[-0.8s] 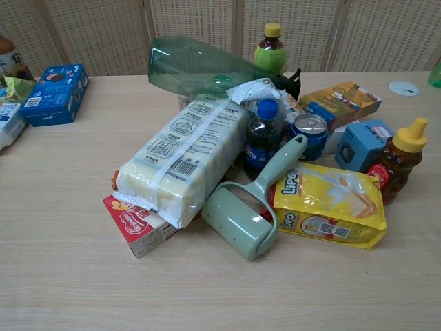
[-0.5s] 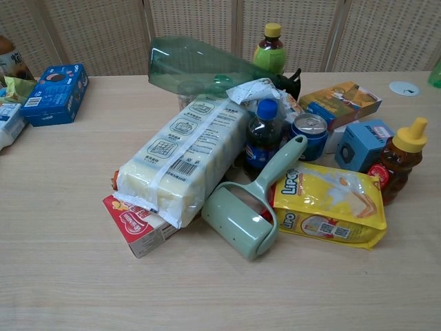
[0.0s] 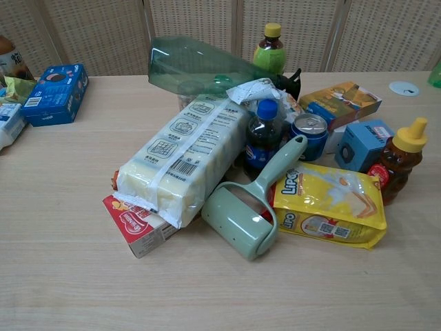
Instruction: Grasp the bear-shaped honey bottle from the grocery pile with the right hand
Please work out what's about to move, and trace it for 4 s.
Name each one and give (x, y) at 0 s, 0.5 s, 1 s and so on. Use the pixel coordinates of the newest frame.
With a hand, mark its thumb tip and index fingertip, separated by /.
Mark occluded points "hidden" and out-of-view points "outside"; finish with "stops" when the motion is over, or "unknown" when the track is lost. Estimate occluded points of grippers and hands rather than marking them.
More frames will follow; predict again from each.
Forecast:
bear-shaped honey bottle: (398, 163) (398, 163) (398, 163) (398, 163) (398, 163) (401, 172) (406, 171) (412, 128) (425, 36)
light blue webcam box: (364, 146) (364, 146) (364, 146) (364, 146) (366, 145) (359, 149) (357, 158) (362, 161) (362, 161)
yellow Lipo snack bag: (329, 204) (329, 204) (329, 204) (329, 204) (329, 204) (325, 208) (321, 212) stops
right robot hand: outside (393, 174)/(378, 97) (401, 162)/(394, 88) (396, 162)/(396, 92) (382, 170)/(385, 105) (375, 167)/(383, 133) (379, 152)/(394, 144) (396, 98)/(413, 91) outside

